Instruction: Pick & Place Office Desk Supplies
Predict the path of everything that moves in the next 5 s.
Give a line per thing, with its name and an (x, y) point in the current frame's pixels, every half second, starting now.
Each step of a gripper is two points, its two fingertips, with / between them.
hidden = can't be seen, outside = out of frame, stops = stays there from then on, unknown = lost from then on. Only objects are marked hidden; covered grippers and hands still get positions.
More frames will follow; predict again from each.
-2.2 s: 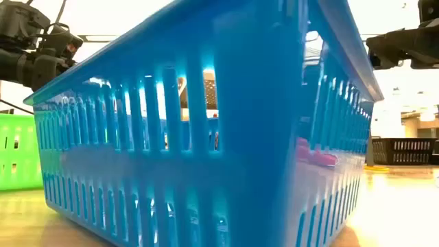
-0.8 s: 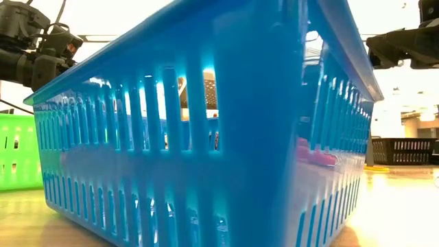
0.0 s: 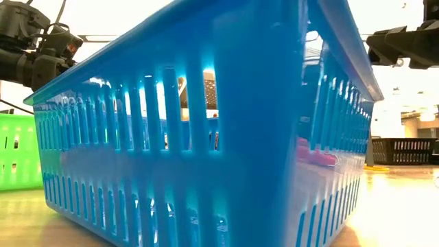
right gripper: (366, 40)/(385, 37) (365, 27)/(384, 20) (364, 14)/(382, 3) (357, 0)/(374, 0) outside (322, 3)/(336, 0) (325, 19)/(337, 14) (328, 35)/(337, 29) (330, 57)/(338, 51) (329, 79)/(337, 76) (318, 86)/(328, 85)

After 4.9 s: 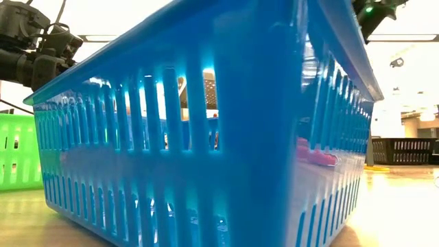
right gripper: (322, 86)/(332, 84) (301, 89)/(312, 89) (283, 104)/(297, 104) (278, 122)/(292, 122) (278, 132)/(292, 132) (278, 138)/(291, 138) (280, 139)/(290, 139) (281, 140)/(288, 140) (284, 130)/(290, 130) (299, 109)/(305, 109) (327, 97)/(333, 97)

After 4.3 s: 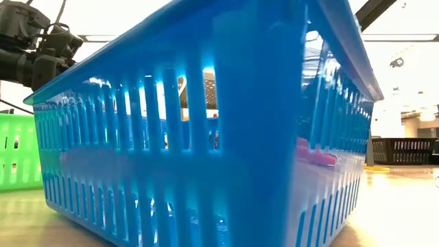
right gripper: (288, 113)/(294, 113) (316, 102)/(322, 102) (344, 90)/(350, 90) (368, 93)/(373, 92) (385, 122)/(389, 122) (392, 145)/(396, 145) (391, 149)/(396, 149) (389, 150)/(394, 150) (387, 151)/(394, 151) (382, 149)/(394, 150) (378, 142)/(390, 143)

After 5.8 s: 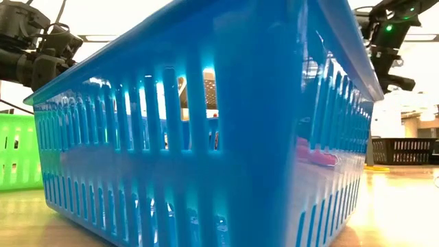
right gripper: (361, 111)/(370, 113) (336, 104)/(346, 107) (314, 105)/(325, 107) (292, 106)/(304, 108) (285, 110)/(297, 111) (283, 122)/(296, 123) (283, 132)/(295, 134) (283, 138)/(295, 139) stops

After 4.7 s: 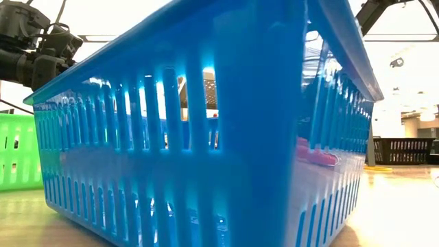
right gripper: (285, 137)/(295, 139) (285, 137)/(295, 139) (285, 137)/(295, 139) (285, 137)/(295, 139) (285, 138)/(295, 139) (285, 139)/(295, 140) (286, 139)/(295, 141) (286, 140)/(294, 141) (287, 141)/(292, 141) (287, 141)/(292, 141) (294, 126)/(299, 126)

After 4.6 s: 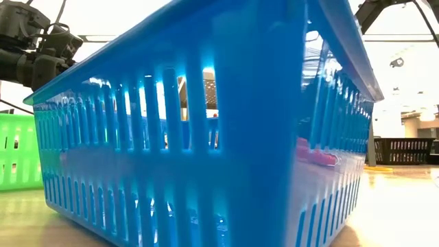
right gripper: (287, 141)/(292, 141) (295, 122)/(300, 122) (303, 104)/(308, 104) (326, 93)/(331, 93) (348, 90)/(352, 91) (370, 88)/(374, 89) (381, 119)/(385, 119) (385, 139)/(389, 139) (383, 141)/(389, 144) stops

